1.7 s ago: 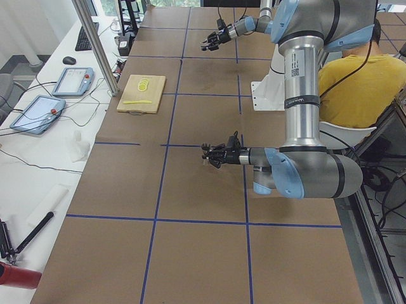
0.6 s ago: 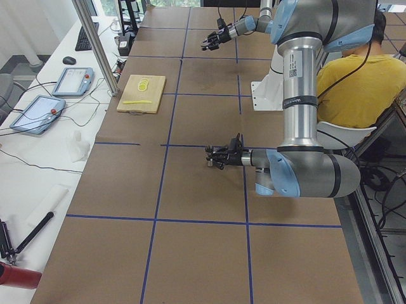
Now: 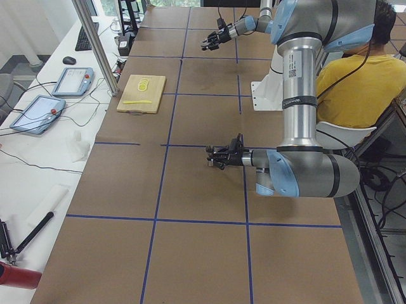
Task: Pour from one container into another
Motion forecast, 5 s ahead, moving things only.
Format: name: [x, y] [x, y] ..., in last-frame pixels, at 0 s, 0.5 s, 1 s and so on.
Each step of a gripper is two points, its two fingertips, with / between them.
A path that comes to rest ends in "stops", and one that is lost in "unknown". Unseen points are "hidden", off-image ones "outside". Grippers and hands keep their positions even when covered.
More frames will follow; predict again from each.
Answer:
robot's left gripper: [207, 159]/[209, 156] [207, 163]/[211, 153] [208, 164]/[213, 151] [208, 162]/[213, 149] [211, 163]/[216, 150] [216, 168]/[222, 155] [218, 176]/[224, 162] [213, 190]/[219, 174] [194, 198]/[201, 180] [149, 188]/[159, 173] [128, 193]/[139, 176]

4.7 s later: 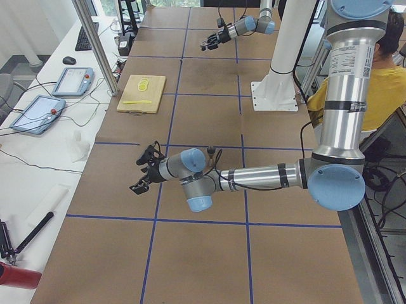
robot's right gripper: [202, 51]/[202, 47] [202, 55]/[202, 51] [203, 55]/[203, 52] [203, 56]/[204, 53] [203, 56]/[204, 53] [204, 57]/[204, 54] [204, 58]/[205, 54] [206, 59]/[206, 53] [207, 58]/[207, 52] [212, 47]/[212, 41] [208, 39]/[207, 33]

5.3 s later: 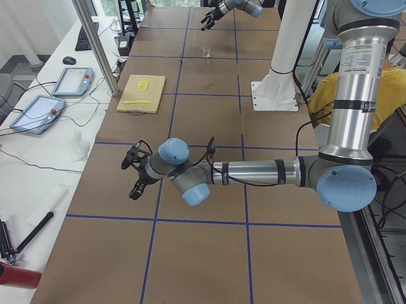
robot's left gripper: [132, 195]/[142, 177] [144, 203]/[153, 184] [146, 206]/[156, 185] [161, 212]/[172, 191] [183, 218]/[191, 197] [181, 217]/[189, 196] [180, 213]/[189, 192] [193, 219]/[198, 197] [196, 218]/[200, 195] [192, 212]/[196, 190] [188, 211]/[194, 189]
robot's right gripper: [202, 33]/[202, 26] [194, 19]/[193, 12] [196, 9]/[194, 3] [205, 7]/[203, 2] [210, 9]/[209, 5] stops

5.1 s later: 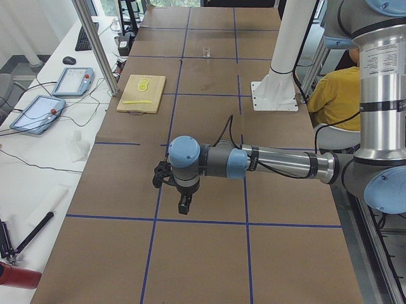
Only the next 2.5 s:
robot's left gripper: [186, 210]/[193, 188] [185, 210]/[191, 188] [181, 214]/[188, 193] [184, 217]/[190, 195] stops

